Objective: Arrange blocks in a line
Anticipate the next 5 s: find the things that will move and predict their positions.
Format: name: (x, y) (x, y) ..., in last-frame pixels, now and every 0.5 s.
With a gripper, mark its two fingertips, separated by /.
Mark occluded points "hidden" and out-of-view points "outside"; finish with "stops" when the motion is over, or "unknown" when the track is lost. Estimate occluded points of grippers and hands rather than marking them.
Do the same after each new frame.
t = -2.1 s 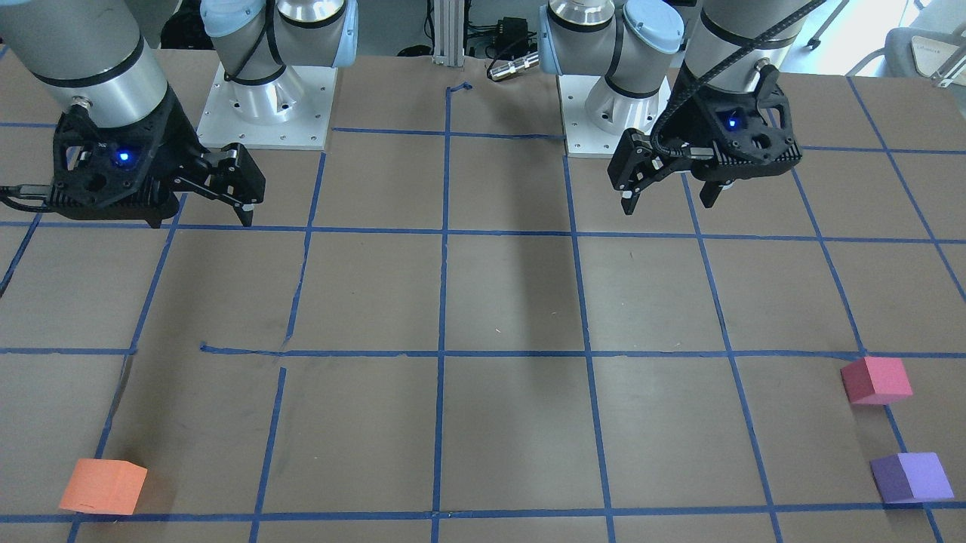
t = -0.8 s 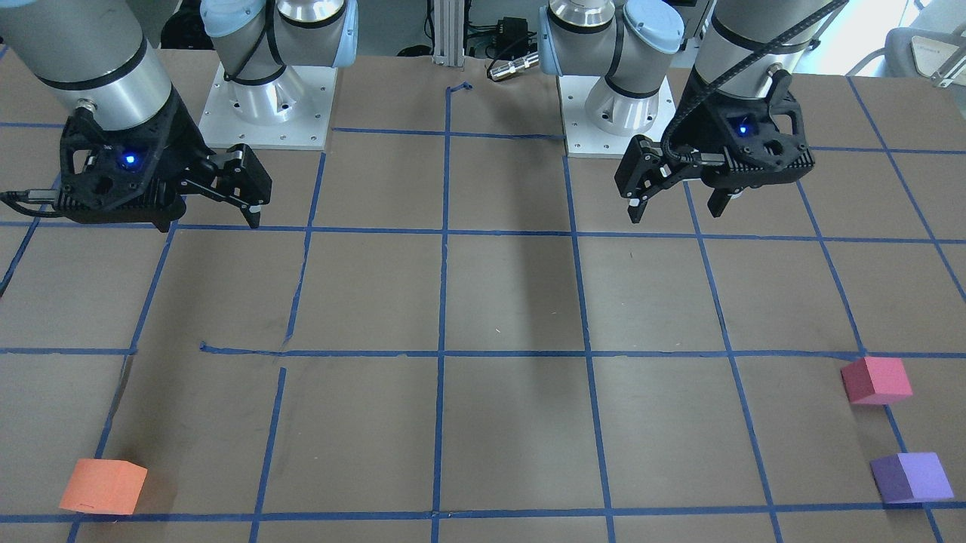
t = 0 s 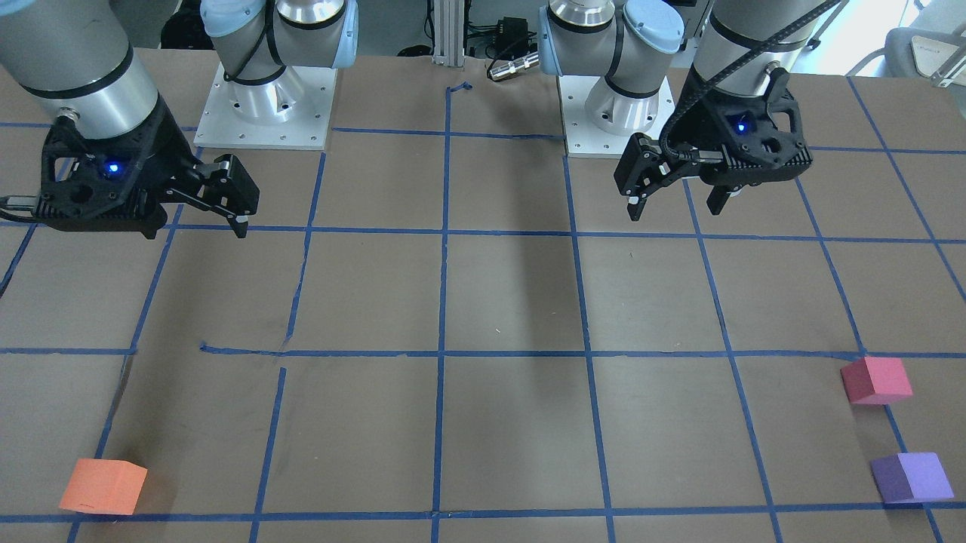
robot's right gripper: (241, 231)/(159, 232) (185, 273)/(98, 267) (119, 351)/(39, 337) (110, 420)/(36, 405) (125, 433)/(55, 419) (128, 456)/(62, 442) (136, 471)/(73, 457) (135, 480)/(73, 466) (134, 482)/(71, 468) (131, 485)/(74, 473) (112, 486)/(74, 480)

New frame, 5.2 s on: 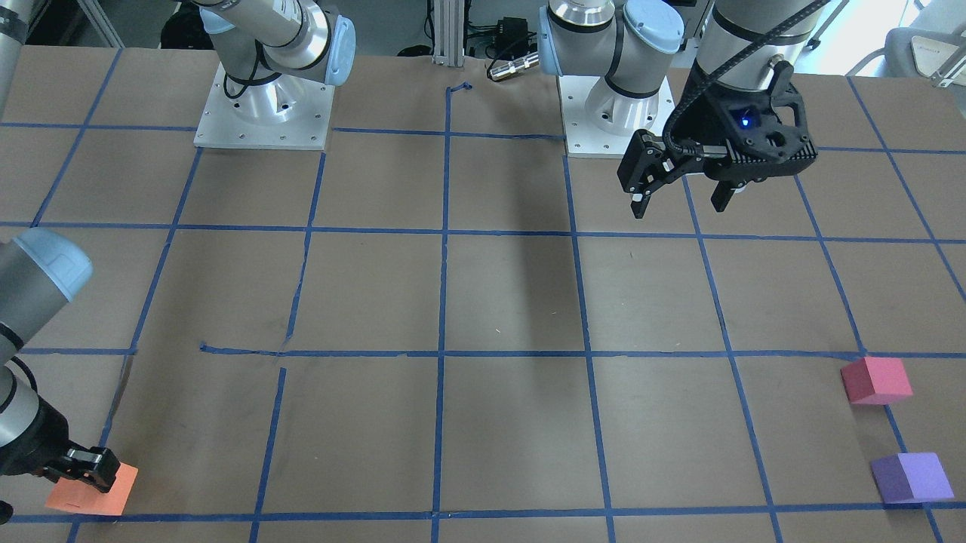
orange block: (92, 487) (119, 469) (244, 454) (380, 439) (443, 424) (460, 415) (465, 411) stops
robot's left gripper: (712, 207)/(639, 214) (711, 208)/(638, 215) (709, 209)/(637, 215) (709, 210)/(637, 216) (709, 208)/(637, 215) (709, 210)/(636, 216) (708, 207)/(635, 213) (709, 207)/(636, 213) (699, 225)/(628, 230) (677, 302)/(610, 308) (612, 364)/(549, 373)
robot's right gripper: (101, 477)/(62, 471) (124, 460)/(84, 458) (284, 447)/(244, 451) (413, 427)/(377, 429) (466, 407)/(433, 407) (478, 405)/(445, 403) (483, 402)/(444, 400) (487, 387)/(426, 384) (458, 330)/(389, 325) (413, 272)/(336, 264) (362, 261)/(280, 252)

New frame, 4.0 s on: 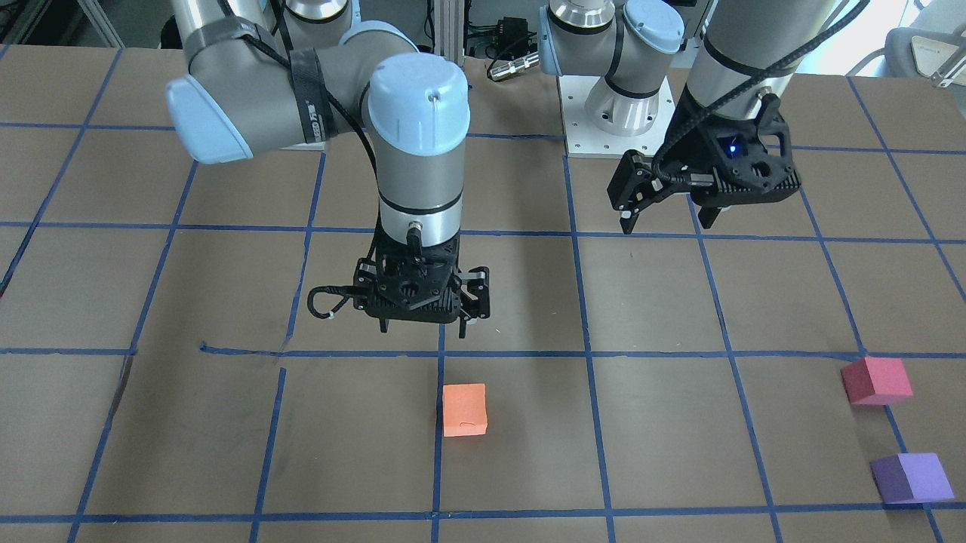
orange block: (465, 409) (465, 409) (465, 409) (465, 409) (465, 409) (465, 409) (465, 409) (477, 410) (510, 414) (640, 421) (804, 419)
robot's left gripper: (699, 225)/(628, 230) (677, 302)/(610, 308) (612, 364)/(549, 373) (533, 385)/(471, 392) (504, 395)/(444, 401) (497, 402)/(439, 408) (494, 407)/(436, 413) (482, 414)/(442, 418) (506, 417)/(470, 420) (642, 424)/(605, 432) (819, 416)/(779, 422)
robot's right gripper: (458, 330)/(389, 325) (413, 272)/(336, 264) (362, 261)/(280, 252) (325, 268)/(242, 261) (283, 249)/(199, 248) (252, 232)/(172, 232) (253, 225)/(174, 223) (266, 222)/(192, 214) stops

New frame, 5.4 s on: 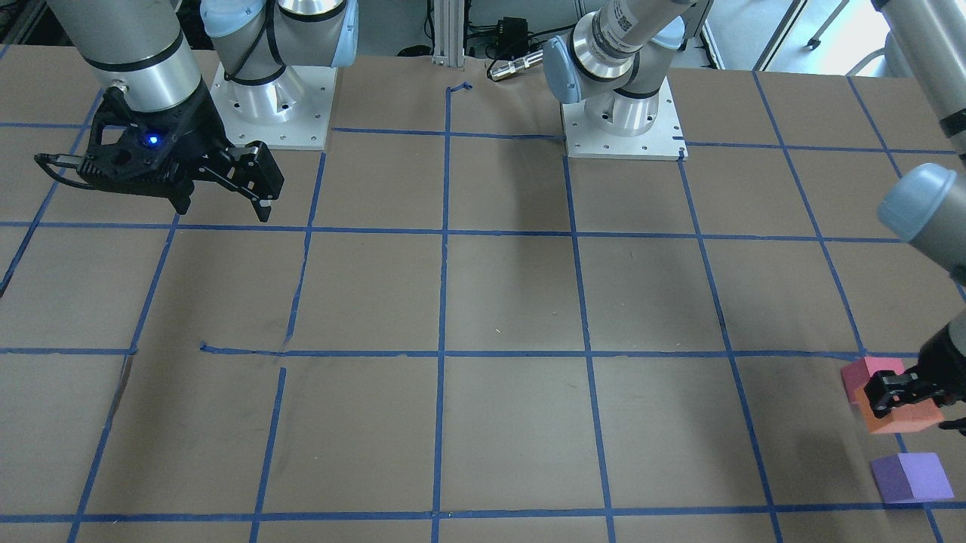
orange block: (900, 409) (913, 410) (927, 411) (927, 414) (923, 416) (914, 419) (905, 422) (900, 424) (897, 425) stops
robot's left gripper: (912, 408)/(872, 411) (961, 411)/(927, 414) (959, 413)/(928, 417) (947, 418)/(916, 419) (941, 421)/(910, 422) (927, 426)/(896, 426) (921, 428)/(889, 428) (915, 430)/(884, 430) (912, 432)/(881, 432) (909, 434)/(879, 434) (910, 436)/(872, 436)

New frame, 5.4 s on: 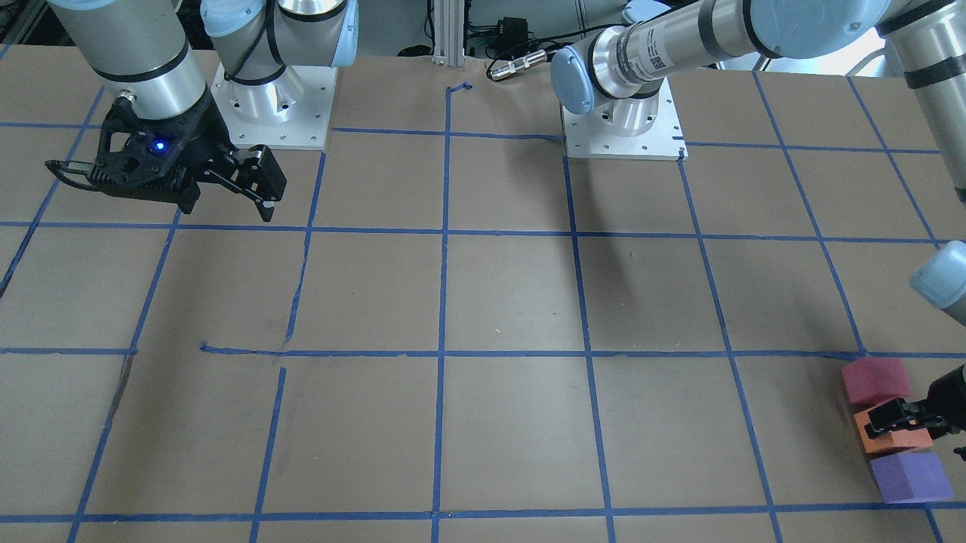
robot's left gripper: (926, 434)/(873, 433) (964, 413)/(905, 410) outside/(939, 288) (930, 220)/(849, 218) (818, 215)/(737, 208) (804, 217)/(724, 212) (765, 223)/(690, 227) (738, 223)/(662, 228) (717, 230)/(642, 237) (712, 232)/(638, 238) (705, 234)/(631, 234)
robot's right gripper: (267, 216)/(194, 209) (263, 216)/(191, 208) (263, 214)/(190, 207) (265, 202)/(191, 195) stops

